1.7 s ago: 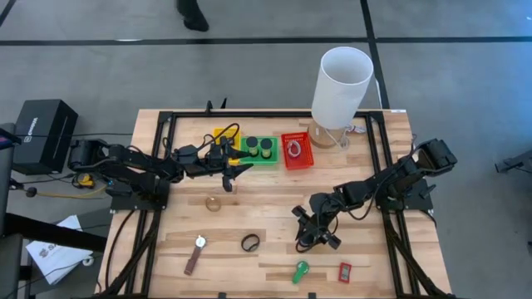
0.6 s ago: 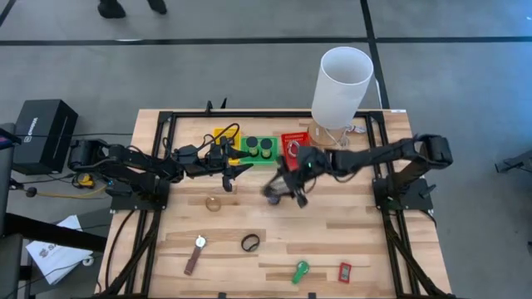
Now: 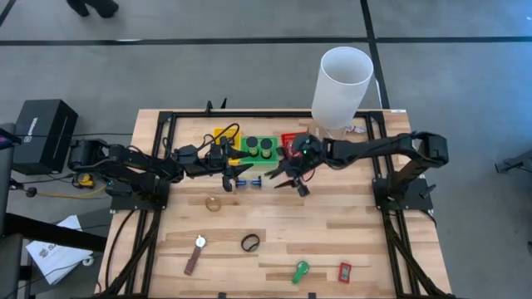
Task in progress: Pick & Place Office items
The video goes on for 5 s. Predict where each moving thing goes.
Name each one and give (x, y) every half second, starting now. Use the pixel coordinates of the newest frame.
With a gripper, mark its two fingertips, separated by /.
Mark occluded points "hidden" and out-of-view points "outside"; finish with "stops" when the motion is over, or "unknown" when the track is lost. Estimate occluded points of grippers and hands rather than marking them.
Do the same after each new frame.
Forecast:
blue thread spool with black ends: (249, 183) (249, 185) (249, 186) (249, 188) (249, 188) (251, 184) (255, 177) (258, 169) (253, 157) hidden hidden
robot's left gripper: (252, 155)/(254, 164) (251, 175)/(252, 184) (242, 180)/(244, 193) (238, 180)/(241, 194) (241, 182)/(243, 194) (241, 184)/(243, 195) (249, 176)/(250, 187) (249, 157)/(248, 168) (246, 143)/(242, 151) (247, 145)/(239, 151) (250, 147)/(241, 152)
robot's right gripper: (274, 188)/(270, 180) (271, 199)/(266, 188) (267, 196)/(263, 185) (267, 196)/(263, 185) (267, 196)/(263, 185) (269, 197)/(266, 186) (291, 199)/(288, 189) (312, 185)/(311, 175) stops

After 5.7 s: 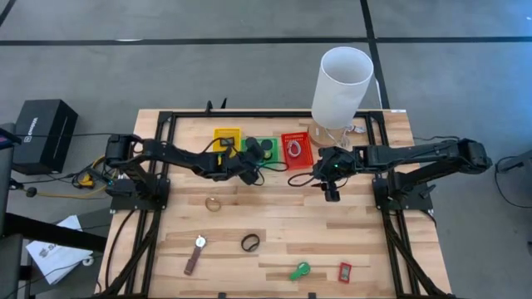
robot's left gripper: (260, 149)/(251, 156) (261, 144)/(258, 157) (246, 140)/(250, 157) (248, 157)/(251, 172) stops
robot's right gripper: (311, 186)/(310, 176) (311, 186)/(310, 176) (309, 185)/(308, 175) (303, 182)/(302, 172) (290, 171)/(291, 161) (280, 164)/(282, 150) (276, 164)/(277, 151) (275, 163)/(275, 149) stops

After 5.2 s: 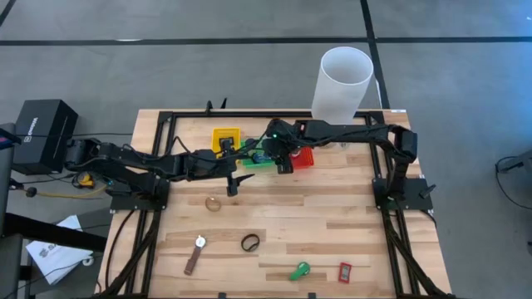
robot's right gripper: (272, 159)/(271, 148) (274, 160)/(271, 149) (275, 162)/(268, 152) (272, 161)/(263, 153) (273, 162)/(262, 157) (272, 161)/(261, 157) (270, 161)/(259, 156) (273, 161)/(264, 156) (289, 163)/(284, 157) (312, 166)/(311, 157) (317, 192)/(318, 183)

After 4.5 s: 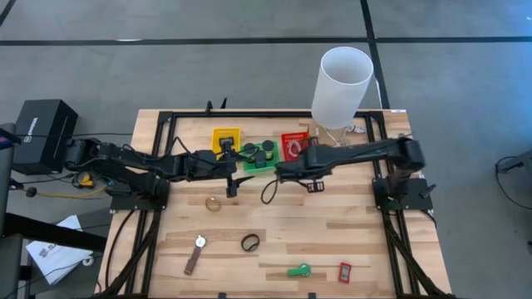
robot's left gripper: (252, 160)/(254, 175) (252, 160)/(254, 175) (252, 160)/(254, 175) (252, 159)/(255, 174) (251, 154)/(255, 168) (252, 161)/(255, 177) (253, 172)/(255, 188) (254, 182)/(255, 197) (254, 194)/(253, 211) stops
robot's right gripper: (312, 166)/(311, 157) (317, 192)/(318, 183) (307, 221)/(306, 212) (301, 225)/(300, 216) (295, 221)/(292, 210) (290, 236)/(285, 225) (298, 274)/(293, 260) (297, 283)/(293, 270) (296, 273)/(295, 260) (298, 278)/(296, 265) (296, 270)/(295, 263)

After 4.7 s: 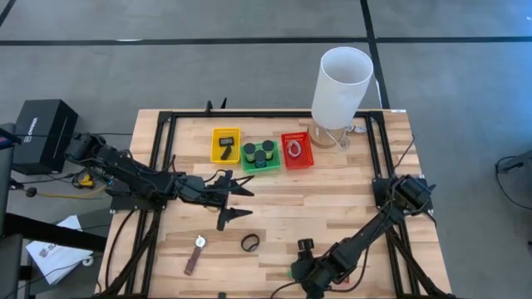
green correction tape: (299, 272) hidden hidden (309, 172) hidden (297, 154) (298, 160) stops
robot's left gripper: (254, 195)/(253, 211) (254, 195)/(253, 211) (254, 195)/(253, 211) (254, 195)/(253, 211) (254, 193)/(254, 209) (255, 189)/(255, 204) (255, 186)/(256, 201) stops
robot's right gripper: (298, 276)/(296, 265) (296, 259)/(295, 255) (305, 216)/(305, 213) (314, 152)/(316, 149) (297, 142)/(298, 139) (292, 154)/(293, 149) (292, 157)/(294, 146) (290, 154)/(292, 143) (299, 162)/(299, 152) (315, 184)/(314, 173) (324, 210)/(320, 199)

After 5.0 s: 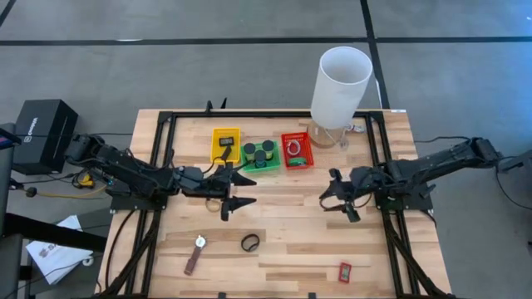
robot's left gripper: (256, 184)/(256, 199) (259, 194)/(258, 209) (265, 204)/(264, 220) (273, 216)/(271, 229) (282, 220)/(283, 233) (268, 230)/(268, 243) (251, 235)/(251, 247) (243, 241)/(242, 253) (245, 242)/(243, 250) (248, 240)/(248, 242) (251, 240)/(251, 240)

